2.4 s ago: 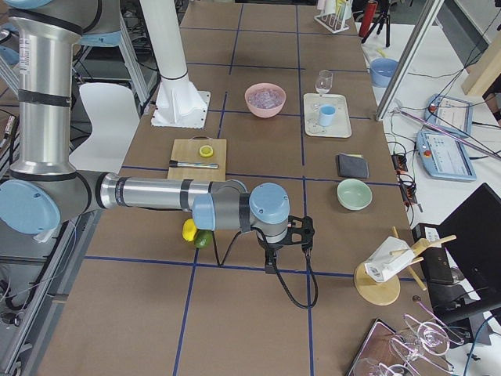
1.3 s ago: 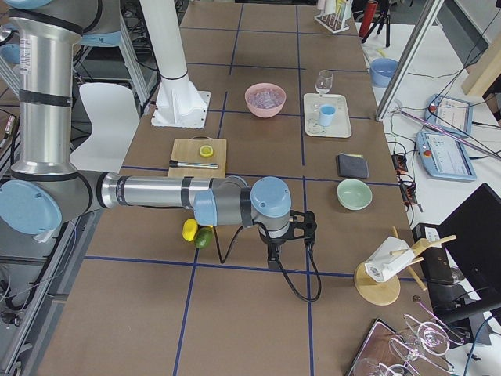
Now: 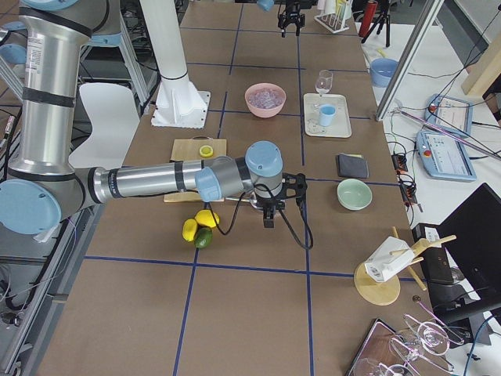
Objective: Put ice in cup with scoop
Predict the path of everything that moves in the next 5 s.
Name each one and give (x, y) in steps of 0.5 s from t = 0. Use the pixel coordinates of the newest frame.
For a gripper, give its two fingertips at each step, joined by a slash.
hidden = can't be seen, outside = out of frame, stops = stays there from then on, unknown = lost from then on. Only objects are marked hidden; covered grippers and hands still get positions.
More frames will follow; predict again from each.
metal scoop: (263, 201) (263, 201) (263, 201) (263, 201) (263, 201) (263, 201) (264, 197) (264, 194) (268, 186) (282, 165) (296, 144)
robot's left gripper: (297, 38)/(283, 40) (296, 46)/(281, 47) (294, 52)/(279, 53) (291, 57)/(276, 57) stops
robot's right gripper: (271, 192)/(270, 217) (262, 170)/(259, 190) (252, 173)/(250, 192) (246, 186)/(244, 204) (240, 189)/(238, 207) (237, 192)/(235, 208) (236, 195)/(235, 206) (236, 198)/(236, 202) (248, 173)/(248, 177) (269, 145)/(269, 150) (279, 138)/(280, 142)

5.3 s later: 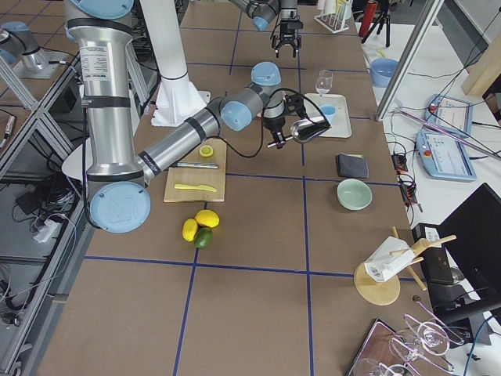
metal scoop: (305, 132) (302, 134) (295, 124) (288, 113) (285, 104) (282, 100) (278, 96) (275, 92) (274, 91) (274, 91) (270, 93)
robot's left gripper: (294, 59)/(279, 59) (293, 61)/(277, 61) (287, 66)/(271, 65) (281, 74)/(265, 74) (276, 83)/(260, 82) (274, 87)/(258, 86) stops
robot's right gripper: (278, 143)/(280, 147) (281, 150)/(285, 152) (280, 135)/(284, 136) (275, 125)/(279, 127) (273, 112)/(278, 113) (268, 110)/(272, 110) (266, 105)/(270, 105) (267, 100)/(272, 100) (268, 97)/(272, 98) (267, 97)/(272, 97) (261, 99)/(266, 99)

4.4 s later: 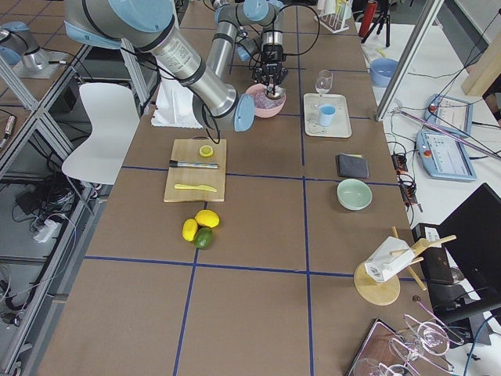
metal scoop: (274, 91) (270, 92) (266, 94) (265, 95) (266, 96) (267, 97) (268, 97) (268, 100) (268, 104) stops
robot's right gripper: (267, 97)/(272, 97) (262, 99)/(267, 99) (261, 98)/(265, 98) (264, 96)/(268, 96) (265, 98)/(270, 97) (267, 98)/(272, 98) (266, 100)/(271, 100) (268, 106)/(272, 106) (269, 112)/(274, 112) (269, 121)/(274, 120) (270, 122)/(274, 121)

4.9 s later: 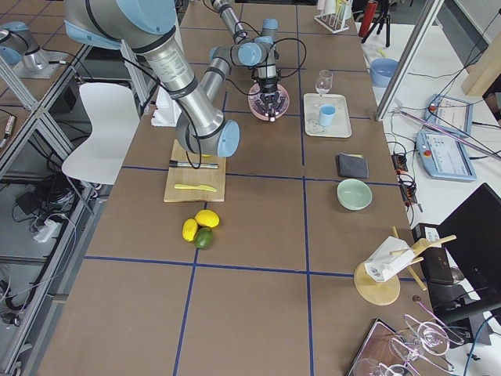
metal scoop: (270, 107) (270, 105) (270, 104) (271, 103) (272, 102) (277, 100) (292, 97) (306, 95) (316, 96) (318, 103) (318, 106)
robot's left gripper: (274, 90)/(258, 89) (274, 90)/(258, 89) (274, 90)/(258, 88) (274, 90)/(258, 88) (274, 89)/(258, 88) (275, 88)/(259, 87) (283, 76)/(267, 77) (299, 59)/(285, 62) (311, 35)/(299, 41) (309, 19)/(299, 27) (308, 16)/(298, 23)
robot's right gripper: (270, 121)/(274, 121) (270, 120)/(274, 120) (269, 120)/(273, 119) (268, 119)/(272, 119) (268, 119)/(272, 119) (271, 116)/(276, 116) (284, 111)/(288, 111) (292, 109)/(297, 111) (295, 114)/(299, 116) stops

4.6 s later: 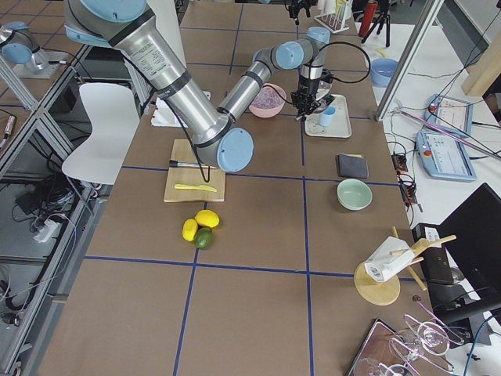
metal scoop: (319, 104) (318, 106) (318, 109) (318, 110) (319, 110) (320, 109) (321, 108) (322, 109) (322, 110) (323, 114) (322, 127)
robot's right gripper: (299, 119)/(303, 121) (297, 116)/(300, 118) (298, 118)/(301, 120) (300, 117)/(303, 119) (303, 117)/(307, 119) (305, 112)/(309, 114) (307, 111)/(312, 113) (310, 114)/(314, 115) (310, 113)/(315, 115) (308, 121)/(312, 122) (307, 138)/(312, 139)

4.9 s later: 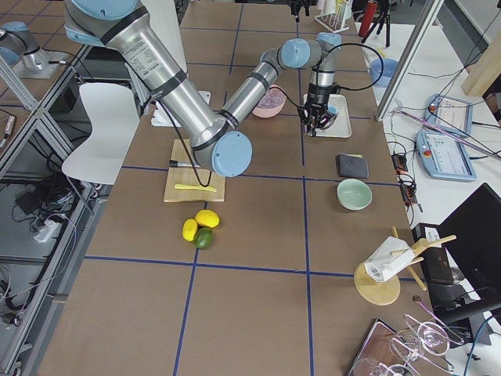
metal scoop: (324, 121) (315, 141) (307, 160) (297, 175) (286, 185) (275, 196) (268, 194) (265, 189) (265, 188) (265, 189) hidden
robot's right gripper: (307, 135)/(312, 136) (303, 148)/(308, 150) (289, 168)/(292, 172) (265, 189)/(267, 193) (257, 199)/(257, 203) (246, 200)/(245, 205) (237, 197)/(237, 201) (238, 189)/(237, 193) (239, 187)/(239, 197) (253, 179)/(251, 197) (271, 176)/(270, 197)

